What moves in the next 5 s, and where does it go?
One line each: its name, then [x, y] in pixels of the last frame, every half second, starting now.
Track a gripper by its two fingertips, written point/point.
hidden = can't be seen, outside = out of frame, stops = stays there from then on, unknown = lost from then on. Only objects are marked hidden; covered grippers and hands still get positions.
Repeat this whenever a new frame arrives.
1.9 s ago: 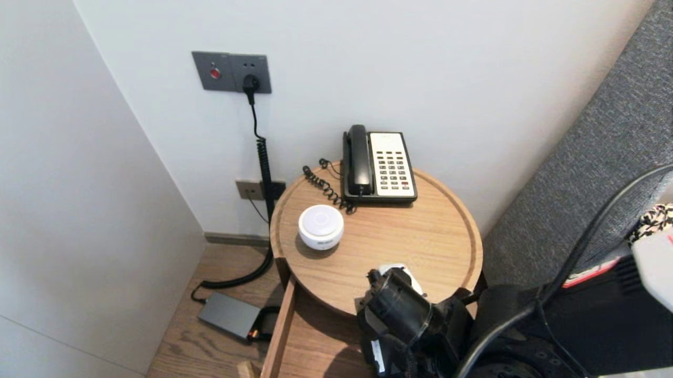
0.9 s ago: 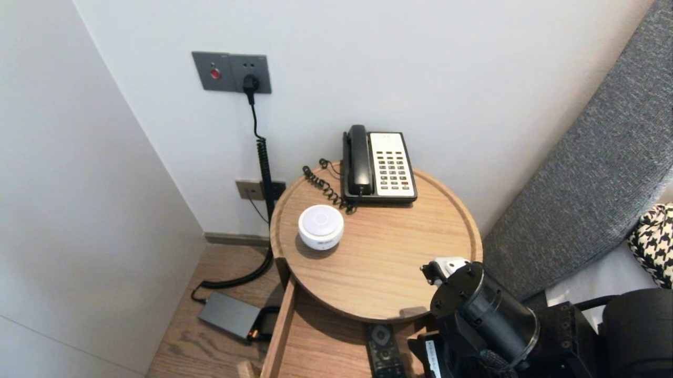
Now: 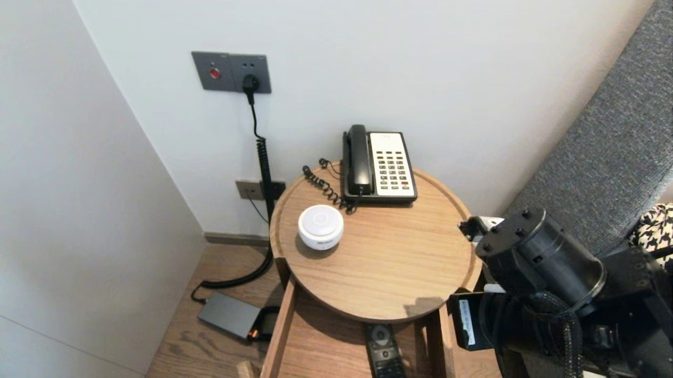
robot's right gripper: [456, 305]/[459, 305] [501, 273]/[503, 273] [560, 262]/[562, 262] [556, 238]/[559, 238] [480, 189]/[506, 189] [388, 179]/[437, 177] [318, 187]/[379, 180] [290, 201]/[353, 189] [278, 201]/[339, 191] [289, 204]/[347, 194] [288, 212]/[346, 202]

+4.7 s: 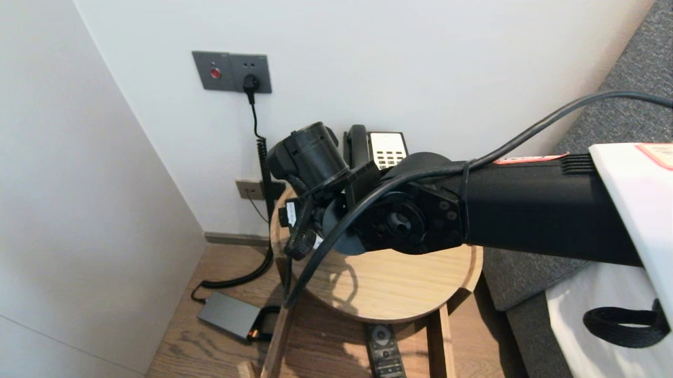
robot's right gripper: [289, 209]/[347, 198] [290, 216]/[347, 206] [293, 220]/[349, 210] [293, 222]/[349, 214] [294, 223]/[349, 216] [297, 221]/[352, 217] [296, 225]/[352, 220] [303, 225]/[345, 221] [311, 225]/[355, 220] [317, 239]/[366, 233] [303, 301]/[359, 286]

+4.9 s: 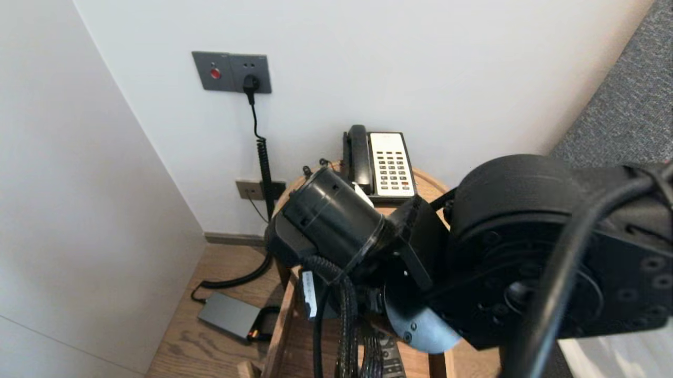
robot's right gripper: [307, 281]/[361, 268] [293, 341]/[349, 316] [294, 364]/[349, 336] [295, 373]/[347, 346] [291, 374]/[342, 350] [291, 372]/[341, 351] [299, 376]/[347, 355] outside/[355, 361] outside/[363, 359] [320, 377]/[364, 357] [319, 372]/[363, 354]

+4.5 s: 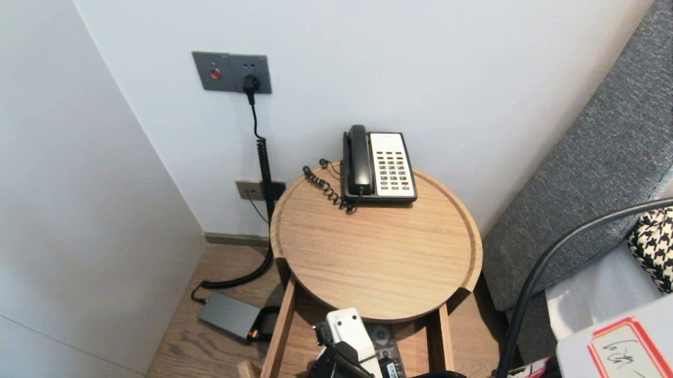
robot's right gripper: [320, 376]/[364, 357] [319, 372]/[363, 354] [317, 375]/[368, 354] [315, 375]/[372, 352] [320, 365]/[381, 342] [358, 347]/[402, 333] [413, 324]/[415, 324] [454, 318]/[457, 317] [484, 320]/[486, 320] [511, 336]/[513, 336] [520, 356]/[522, 356]

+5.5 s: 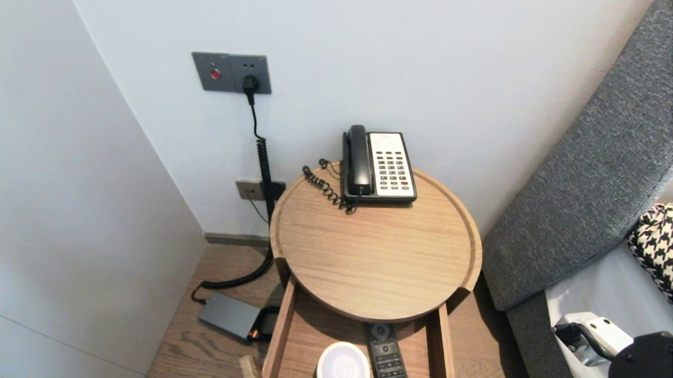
white round speaker: [343, 366] [343, 366] [343, 366] [343, 366] [342, 363] [344, 347] [348, 323] hidden hidden hidden hidden
wooden drawer: [359, 349] [359, 349] [359, 349] [359, 349] [359, 347] [360, 341] [362, 333] [365, 322] [367, 311] stops
black remote control: [388, 359] [388, 359] [388, 359] [388, 359] [387, 356] [390, 346] [393, 325] hidden hidden hidden hidden
robot's right gripper: outside outside outside outside outside outside [443, 370]/[445, 369] [428, 347]/[430, 347] [423, 333]/[425, 333] [425, 327]/[427, 327] [431, 336]/[433, 335]

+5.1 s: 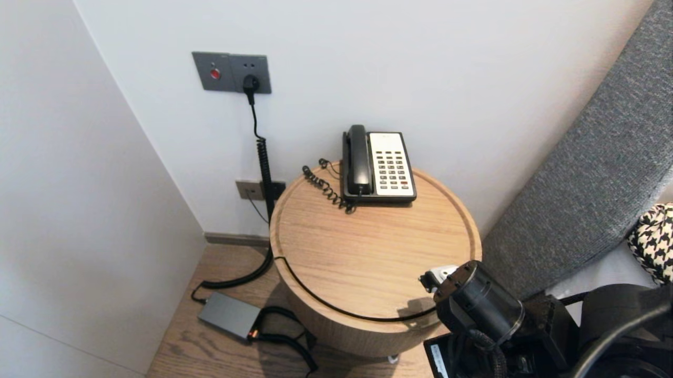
robot's right gripper: [437, 343]/[439, 342] [486, 359]/[488, 358] [543, 340]/[545, 340] [597, 322]/[600, 322] outside outside outside outside outside outside outside

